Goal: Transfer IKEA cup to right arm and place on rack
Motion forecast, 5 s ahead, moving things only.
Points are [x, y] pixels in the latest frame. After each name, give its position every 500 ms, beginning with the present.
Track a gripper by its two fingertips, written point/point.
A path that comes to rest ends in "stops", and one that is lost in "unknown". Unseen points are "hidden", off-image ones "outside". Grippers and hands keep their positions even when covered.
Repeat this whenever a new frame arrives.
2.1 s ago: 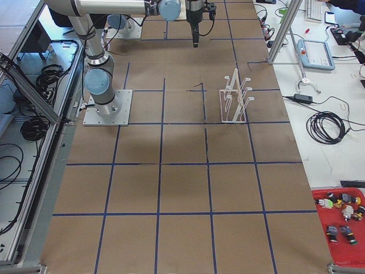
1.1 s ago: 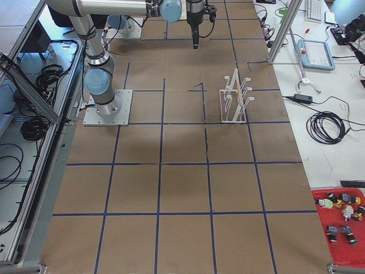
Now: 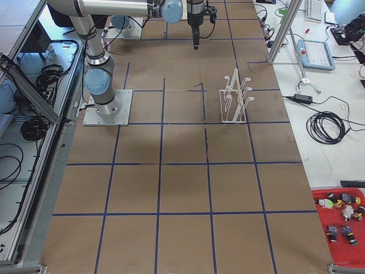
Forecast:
robot's left gripper: outside outside outside outside/[194, 1] [194, 3]/[194, 9] [194, 8]/[194, 14] [194, 8]/[194, 14] [194, 11]/[194, 13] [195, 7]/[195, 7] outside outside
robot's right gripper: [195, 38]/[196, 49] [195, 38]/[196, 49] [196, 38]/[196, 49] [198, 38]/[198, 49] [203, 38]/[201, 50] [210, 32]/[206, 45] [213, 23]/[208, 39] [210, 14]/[204, 31] [205, 8]/[200, 24] stops

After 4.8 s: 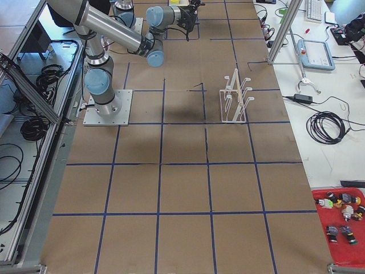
white cup: hidden [214, 0] [218, 2] [223, 4] [222, 7] [216, 11] [213, 13] stops
robot's left gripper: outside outside outside outside [214, 11]/[214, 11] [208, 14]/[208, 14] stops
robot's right gripper: [205, 6]/[199, 22] [205, 6]/[199, 23] [204, 9]/[199, 25] [204, 10]/[199, 26] [205, 12]/[198, 27] [207, 16]/[199, 29] [210, 19]/[201, 32] [214, 17]/[205, 29] [217, 16]/[207, 28] [218, 14]/[209, 26] [219, 13]/[210, 25]

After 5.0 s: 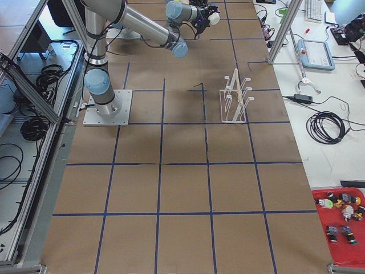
white cup: [213, 16] [213, 16] [213, 17] [214, 17] [214, 17] [214, 17] [217, 20] [228, 29] [239, 38] [247, 49] [253, 61]
robot's left gripper: [207, 15]/[207, 15] [207, 15]/[207, 15] [207, 15]/[207, 15] [207, 15]/[207, 15] [208, 14]/[207, 14] [211, 12]/[204, 14] [213, 6]/[202, 10] [217, 0]/[207, 5] outside/[215, 5] outside outside
robot's right gripper: [219, 13]/[210, 25] [220, 12]/[211, 24] [220, 13]/[211, 24] [219, 14]/[212, 23] [219, 14]/[212, 23] [219, 14]/[213, 23] [221, 14]/[214, 23] [233, 21]/[227, 32] [245, 33]/[242, 46] [253, 50]/[253, 61] [260, 56]/[261, 67]

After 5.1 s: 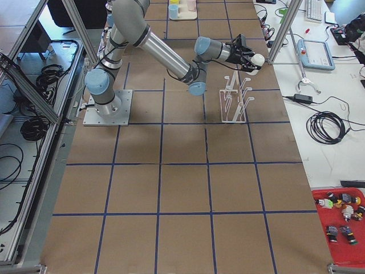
white cup: [255, 64] [252, 68] [249, 73] [248, 77] [246, 81] stops
robot's left gripper: outside outside outside outside outside outside [174, 1]/[173, 7] [174, 6]/[173, 13] [174, 8]/[173, 14] [174, 9]/[174, 14] [175, 11]/[175, 12]
robot's right gripper: [260, 58]/[261, 68] [257, 65]/[258, 75] [254, 68]/[256, 77] [252, 66]/[254, 79] [254, 60]/[256, 72] [253, 43]/[255, 56] [238, 25]/[239, 40] [225, 11]/[224, 30] [219, 12]/[214, 30] stops

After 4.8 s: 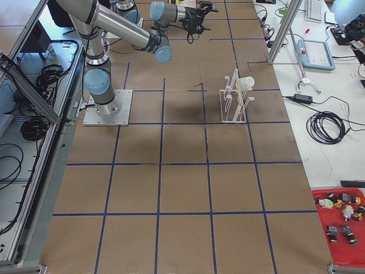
light blue cup: hidden hidden hidden hidden hidden [233, 0] [228, 4] [221, 8] [217, 11] stops
robot's left gripper: [174, 11]/[174, 13] [177, 7]/[177, 7] outside outside outside outside [222, 1]/[222, 1] [215, 8]/[215, 8] [211, 12]/[211, 12] stops
robot's right gripper: [218, 13]/[211, 29] [218, 13]/[211, 29] [218, 13]/[211, 29] [219, 13]/[212, 29] [219, 13]/[212, 29] [219, 14]/[212, 30] [219, 13]/[212, 29] [216, 11]/[209, 27] [215, 13]/[206, 26] [214, 12]/[205, 25] [216, 10]/[206, 22]

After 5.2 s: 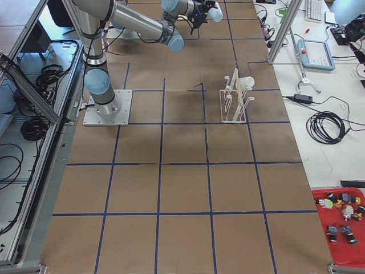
light blue cup: [215, 13] [216, 13] [216, 13] [216, 13] [216, 13] [216, 13] [218, 14] [222, 15] [226, 17] [235, 28] [244, 41]
robot's left gripper: [209, 12]/[209, 12] [209, 12]/[209, 12] [209, 12]/[209, 12] [209, 12]/[209, 12] [209, 11]/[209, 11] [210, 11]/[209, 11] [214, 9]/[206, 10] [216, 6]/[204, 9] outside outside outside
robot's right gripper: [217, 9]/[208, 22] [220, 9]/[211, 22] [222, 9]/[212, 22] [222, 9]/[213, 22] [222, 10]/[214, 21] [222, 10]/[215, 20] [222, 10]/[215, 19] [222, 10]/[215, 19] [230, 11]/[224, 22] [240, 21]/[235, 33] [249, 37]/[246, 49]

